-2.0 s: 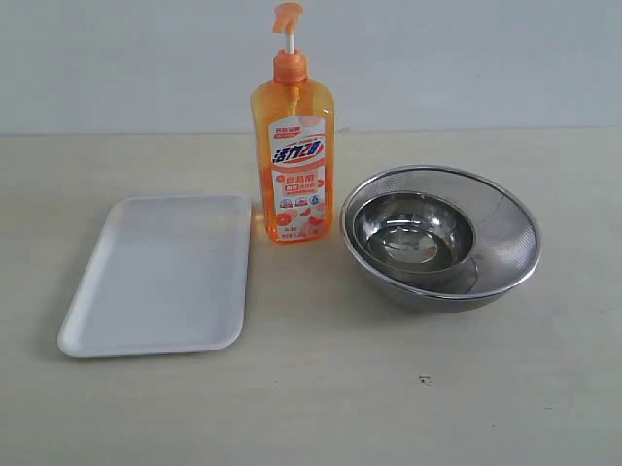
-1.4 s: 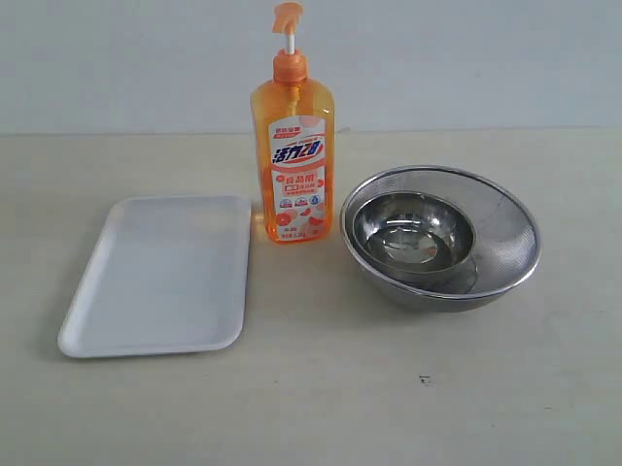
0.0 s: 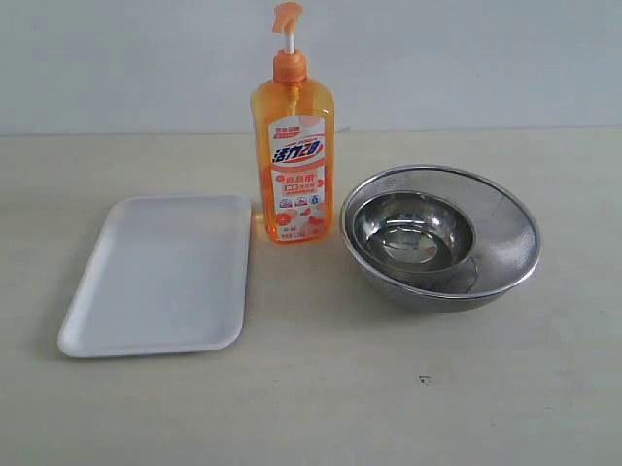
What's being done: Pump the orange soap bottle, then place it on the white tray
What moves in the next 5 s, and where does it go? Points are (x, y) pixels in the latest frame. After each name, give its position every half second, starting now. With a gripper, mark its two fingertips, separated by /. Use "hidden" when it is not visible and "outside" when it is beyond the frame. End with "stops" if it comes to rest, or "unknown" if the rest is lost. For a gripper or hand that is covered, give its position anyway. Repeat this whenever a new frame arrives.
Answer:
robot's left gripper: outside outside outside (36, 40)/(40, 42) (95, 76)/(99, 78) (125, 115)/(127, 117) (160, 120)/(161, 122) (184, 121)/(185, 123) (192, 131)/(193, 133) (182, 107)/(202, 141) (194, 106)/(211, 159)

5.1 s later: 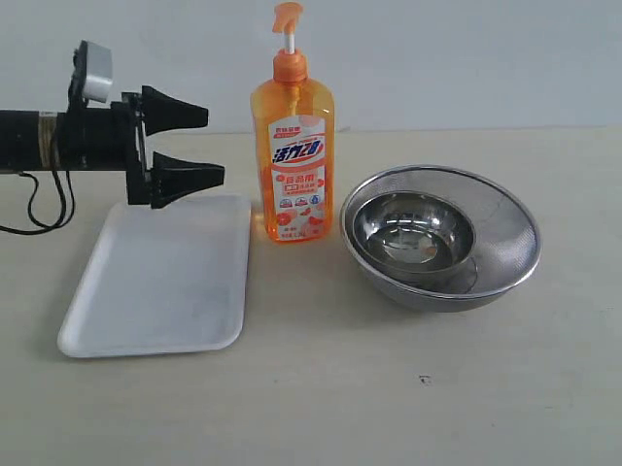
orange soap pump bottle: (294, 146) (294, 146) (294, 146) (300, 146) (300, 147) (300, 147) (292, 148) (290, 148) (288, 149) (285, 150) (282, 151)
robot's left gripper: (213, 119)/(227, 175) (227, 106)/(246, 156) (261, 111)/(274, 163) (277, 123)/(293, 168) (277, 121)/(293, 167) (277, 121)/(293, 167) (277, 121)/(293, 167) (293, 121)/(311, 167) (299, 118)/(318, 164) stops
robot's right gripper: outside (548, 57)/(548, 57) (474, 89)/(474, 89) (470, 74)/(470, 74) (392, 89)/(392, 89) (362, 88)/(362, 88) (337, 109)/(337, 109) (336, 112)/(336, 112) (324, 116)/(324, 116) stops

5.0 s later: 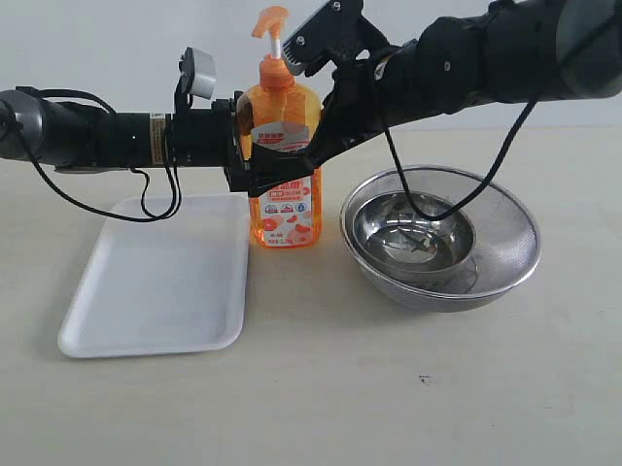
robot's right gripper: (324, 117)/(324, 117) (325, 117)/(325, 117) (325, 117)/(325, 117) (325, 117)/(325, 117) (326, 119)/(326, 119) (351, 101)/(351, 101) (385, 94)/(385, 94) (443, 41)/(443, 41) (579, 4)/(579, 4) outside outside

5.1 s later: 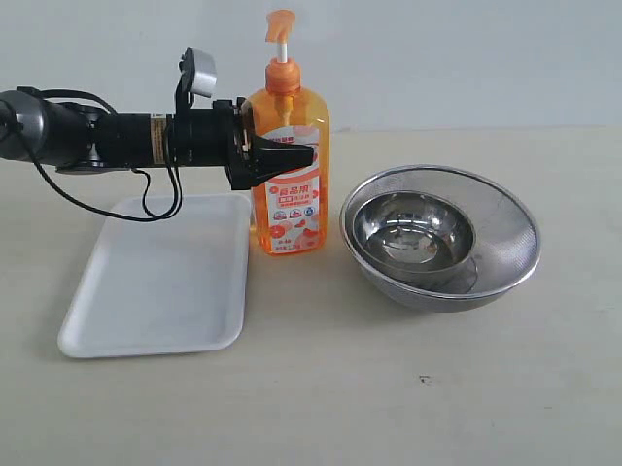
orange soap pump bottle: (288, 155) (288, 155) (284, 148) (280, 120) (272, 89) (260, 89) (258, 106) (263, 126) (264, 128) (264, 125) (233, 108)
robot's left gripper: (303, 124)/(316, 154) (303, 124)/(316, 153) (301, 120)/(315, 150) (295, 88)/(313, 117) (284, 53)/(306, 86) (266, 51)/(298, 85) (247, 64)/(293, 84) (259, 94)/(309, 116) (258, 93)/(308, 117) (252, 90)/(304, 110) (214, 61)/(276, 77)

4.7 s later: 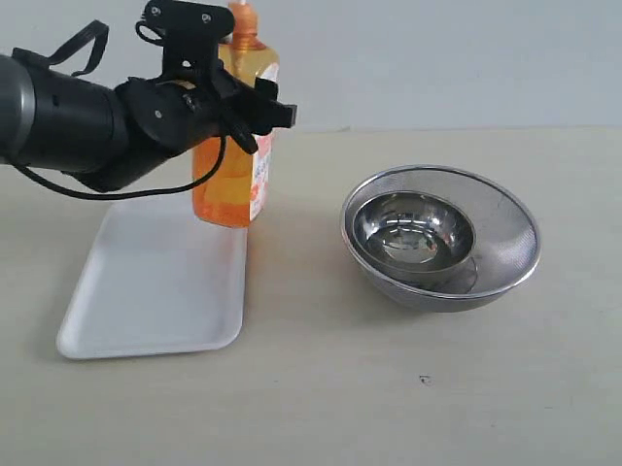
orange soap pump bottle: (237, 115) (231, 103) (239, 120) (274, 151) (284, 166) (286, 176) (295, 181) (305, 185) (309, 189) (305, 191) (301, 193)
robot's left gripper: (216, 81)/(273, 91) (199, 59)/(265, 75) (213, 79)/(278, 96) (244, 110)/(307, 130) (269, 107)/(332, 130) (258, 119)/(320, 138) (275, 126)/(338, 141) (303, 131)/(362, 152) (289, 143)/(347, 163) (285, 143)/(343, 163) (284, 143)/(341, 163)

